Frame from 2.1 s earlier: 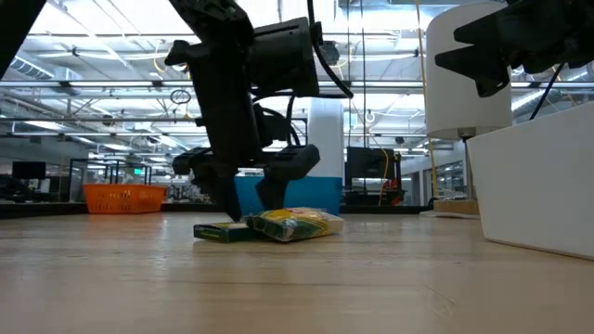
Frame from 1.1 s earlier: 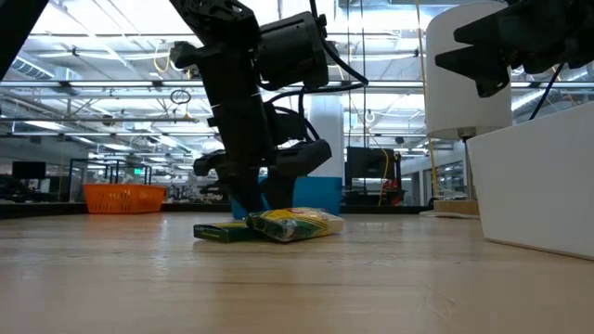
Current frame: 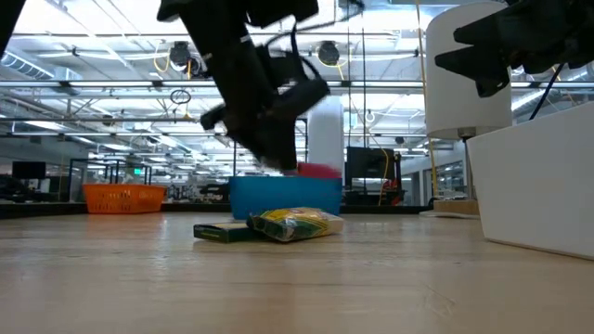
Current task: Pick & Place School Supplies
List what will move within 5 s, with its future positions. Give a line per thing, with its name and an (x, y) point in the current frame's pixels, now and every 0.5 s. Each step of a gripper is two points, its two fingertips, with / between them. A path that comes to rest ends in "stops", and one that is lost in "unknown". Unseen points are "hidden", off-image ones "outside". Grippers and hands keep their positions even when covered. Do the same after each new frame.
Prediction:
red-handled scissors: (297, 169) (275, 221) (275, 221) (275, 221) (265, 221) (265, 221) (265, 221) (276, 180) (287, 140) (289, 137) (285, 160)
robot's left gripper: (281, 168)/(294, 168) (292, 133)/(292, 133) (265, 206)/(289, 208) (255, 215)/(284, 218) (255, 196)/(280, 198) (232, 223)/(255, 228) (245, 224)/(258, 227) (253, 221)/(262, 222) (271, 157)/(280, 155) (274, 136)/(282, 134) (267, 152)/(275, 151)

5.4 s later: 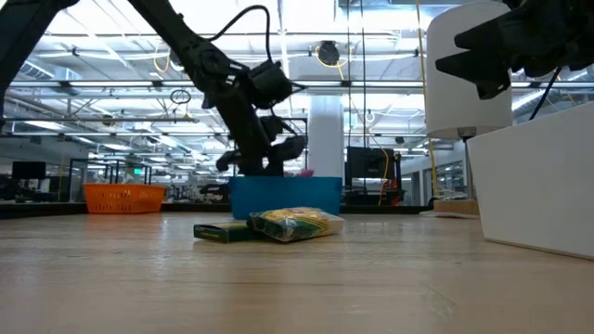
plastic-wrapped yellow crayon pack: (294, 225) (294, 225) (294, 225) (294, 225) (294, 225) (294, 225) (292, 222) (291, 220) (282, 217) (284, 218) (298, 198)
flat green and yellow box: (237, 231) (237, 231) (237, 231) (237, 231) (237, 231) (237, 231) (234, 231) (232, 231) (221, 231) (214, 231) (212, 230)
robot's left gripper: (274, 189)/(283, 188) (273, 185)/(288, 182) (305, 118)/(316, 103) (258, 134)/(271, 116) (292, 131)/(306, 115) (298, 127)/(288, 130) (304, 135)/(307, 120) (290, 224)/(315, 224) (243, 246)/(261, 263) (256, 249)/(268, 261) (289, 221)/(297, 222)

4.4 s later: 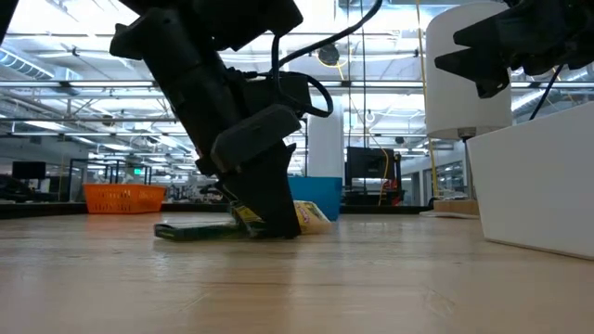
plastic-wrapped yellow crayon pack: (280, 218) (298, 217) (282, 132) (213, 105) (176, 149) (145, 158) (131, 164) (130, 184) hidden hidden hidden
robot's left gripper: (251, 250)/(263, 264) (286, 232)/(296, 235) (293, 136)/(299, 132) (207, 106)/(213, 106) (170, 163)/(177, 163) (139, 168)/(147, 169) (130, 169)/(138, 170) (121, 172)/(136, 176) (125, 174)/(149, 179) (177, 165)/(193, 157) (189, 168)/(197, 154)

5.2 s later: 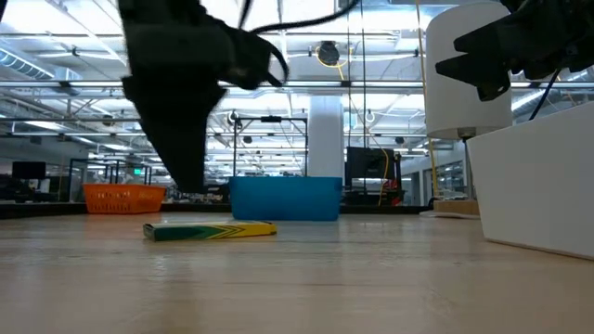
flat green and yellow box: (210, 230) (209, 230) (209, 229) (210, 226) (213, 169) (209, 114) (170, 132) (140, 171) (135, 182) (132, 188) hidden
robot's left gripper: (185, 189)/(192, 191) (199, 211)/(218, 217) (183, 241)/(202, 248) (193, 239)/(202, 243) (220, 188)/(230, 188) (202, 118)/(212, 117) (161, 134)/(172, 137) (123, 169)/(135, 173) (125, 168)/(138, 171) (119, 166)/(145, 173) (159, 115)/(183, 114)

